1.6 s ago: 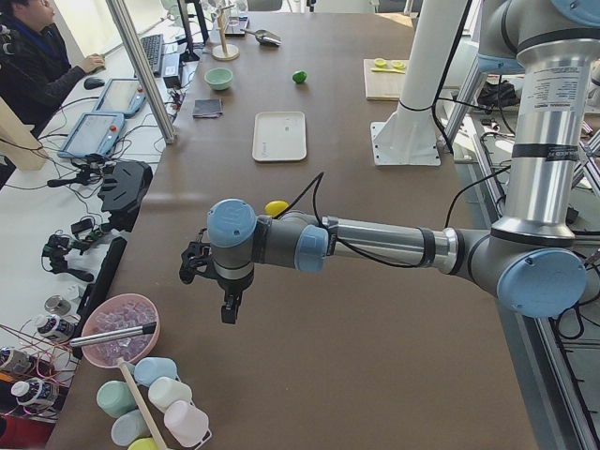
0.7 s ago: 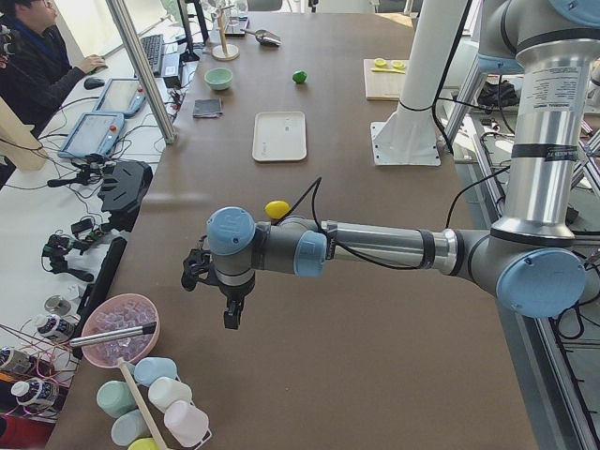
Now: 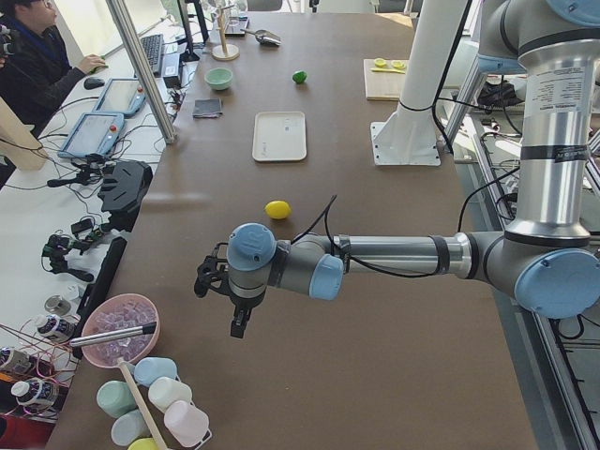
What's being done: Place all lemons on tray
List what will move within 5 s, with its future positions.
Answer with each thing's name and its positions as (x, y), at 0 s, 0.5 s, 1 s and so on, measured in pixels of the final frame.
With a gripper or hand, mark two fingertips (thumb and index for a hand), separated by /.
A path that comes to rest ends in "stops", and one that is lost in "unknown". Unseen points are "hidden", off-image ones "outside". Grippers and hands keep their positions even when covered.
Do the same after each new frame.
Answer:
yellow lemon: (277, 210) (277, 210) (277, 210) (277, 210) (277, 210) (277, 210) (277, 210) (277, 210) (276, 197) (275, 181) (272, 161)
person's hand: (98, 60)/(106, 65) (98, 60)/(106, 65) (98, 60)/(106, 65) (98, 60)/(106, 65) (94, 61)/(101, 65) (83, 60)/(88, 61) (66, 36)/(66, 32) (62, 32)/(61, 26) (68, 38)/(67, 32) (71, 42)/(70, 37) (66, 43)/(65, 38)
robot's left gripper: (242, 331)/(253, 297) (244, 311)/(252, 279) (251, 260)/(255, 232) (255, 225)/(258, 202) (269, 211)/(272, 190) (281, 214)/(284, 195) (282, 219)/(286, 201) (278, 221)/(283, 203) (278, 213)/(281, 200) (278, 191)/(278, 178) (276, 171)/(274, 159)
robot's right gripper: (313, 14)/(310, 9) (309, 18)/(307, 13) (302, 27)/(303, 22) (291, 40)/(294, 34) (289, 50)/(293, 43) stops

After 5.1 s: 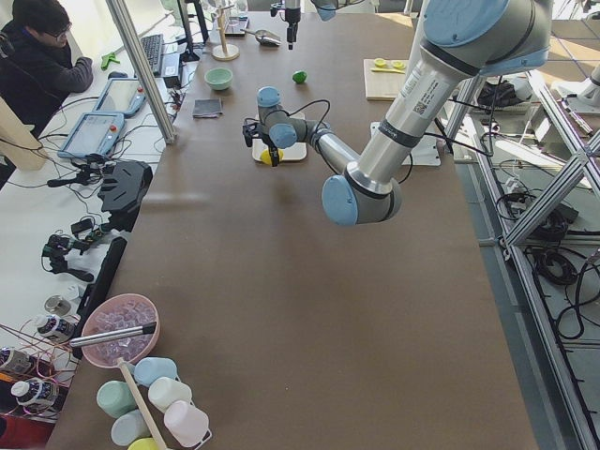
green lemon: (299, 77) (299, 77) (299, 77) (299, 77) (299, 77) (299, 77) (299, 77) (299, 77) (297, 79) (294, 81) (291, 87)
person's hand: (65, 43)/(64, 38) (80, 48)/(80, 43) (96, 54)/(97, 47) (105, 55)/(109, 53) (114, 56)/(120, 59) stops
robot's left gripper: (274, 167)/(272, 155) (276, 157)/(273, 145) (280, 157)/(276, 140) (268, 159)/(264, 142) (243, 189)/(242, 169) (236, 225)/(242, 204) (237, 236)/(244, 215) stops
robot's right gripper: (290, 52)/(293, 44) (290, 51)/(294, 44) (290, 51)/(293, 44) (290, 52)/(293, 44) (291, 55)/(294, 47) (296, 72)/(296, 63) (302, 79)/(297, 70) (305, 79)/(299, 70) (305, 81)/(300, 73) (302, 84)/(300, 79) (295, 92)/(295, 87)

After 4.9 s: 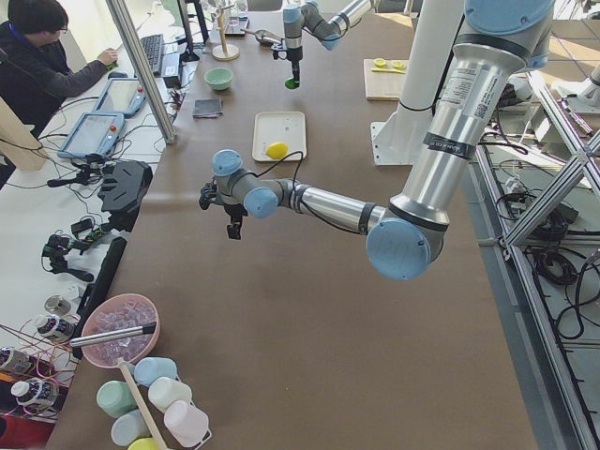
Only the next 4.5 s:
green lemon: (292, 83) (289, 95) (286, 106) (284, 114) stops
robot's left gripper: (238, 238)/(245, 217) (237, 237)/(244, 216) (237, 239)/(244, 217) (237, 239)/(244, 218) (223, 249)/(231, 226) (204, 275)/(214, 247) (211, 312)/(220, 279) (203, 310)/(215, 279) (205, 311)/(216, 279) (208, 312)/(218, 280)
robot's right gripper: (297, 89)/(296, 84) (289, 108)/(291, 103) (286, 116)/(289, 109) (273, 94)/(279, 86) (268, 52)/(272, 46) (279, 24)/(278, 17) (289, 6)/outside stops

